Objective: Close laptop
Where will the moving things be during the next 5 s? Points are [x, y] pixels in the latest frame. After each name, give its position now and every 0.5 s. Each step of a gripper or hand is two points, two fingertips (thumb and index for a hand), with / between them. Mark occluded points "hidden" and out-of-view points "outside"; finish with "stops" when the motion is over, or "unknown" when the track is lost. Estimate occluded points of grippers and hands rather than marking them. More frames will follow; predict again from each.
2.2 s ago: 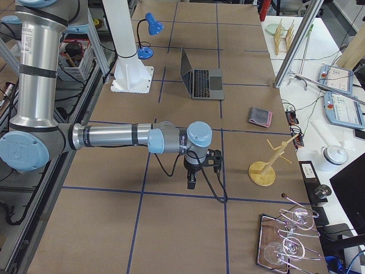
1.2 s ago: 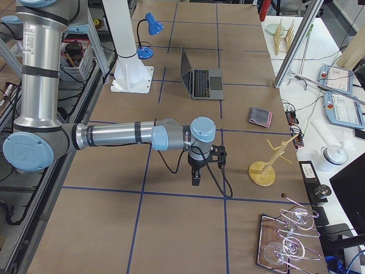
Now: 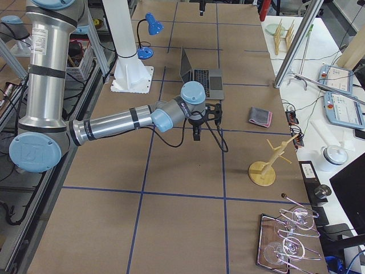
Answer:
robot's left gripper: [203, 13]/[201, 17] [195, 25]/[194, 27] [187, 36]/[186, 38] [178, 43]/[178, 43] [173, 49]/[173, 49] [174, 51]/[174, 51] [176, 51]/[176, 51] [177, 51]/[177, 51] [179, 50]/[179, 50] [185, 49]/[185, 49] [191, 48]/[191, 48]
robot's right gripper: [198, 121]/[198, 138] [192, 109]/[190, 124] [181, 101]/[181, 107] [169, 95]/[169, 96] [162, 88]/[162, 88] [166, 81]/[166, 81] [168, 76]/[168, 76] [173, 78]/[173, 78] [178, 77]/[178, 77] [184, 76]/[184, 76] [193, 76]/[193, 76]

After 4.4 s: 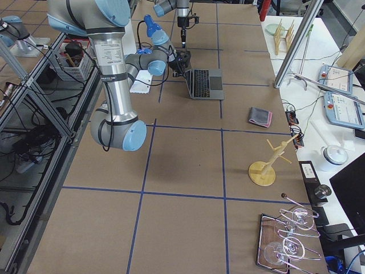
human hand: outside outside [320, 122]/[316, 119] outside outside outside outside [329, 127]/[322, 122] outside outside outside
robot's left gripper: [184, 49]/[184, 49] [190, 48]/[190, 48] [196, 50]/[196, 50] [200, 54]/[200, 54] [207, 58]/[207, 58] [214, 65]/[214, 65] [217, 66]/[217, 66] [219, 56]/[220, 61] [220, 32]/[219, 39] [219, 9]/[216, 15] outside/[206, 2]
robot's right gripper: [183, 76]/[183, 76] [192, 76]/[192, 76] [200, 77]/[200, 77] [204, 80]/[204, 80] [209, 84]/[209, 84] [214, 91]/[214, 91] [217, 91]/[217, 91] [222, 90]/[221, 94] [228, 108]/[228, 120] [222, 138]/[226, 153] [205, 166]/[208, 185]

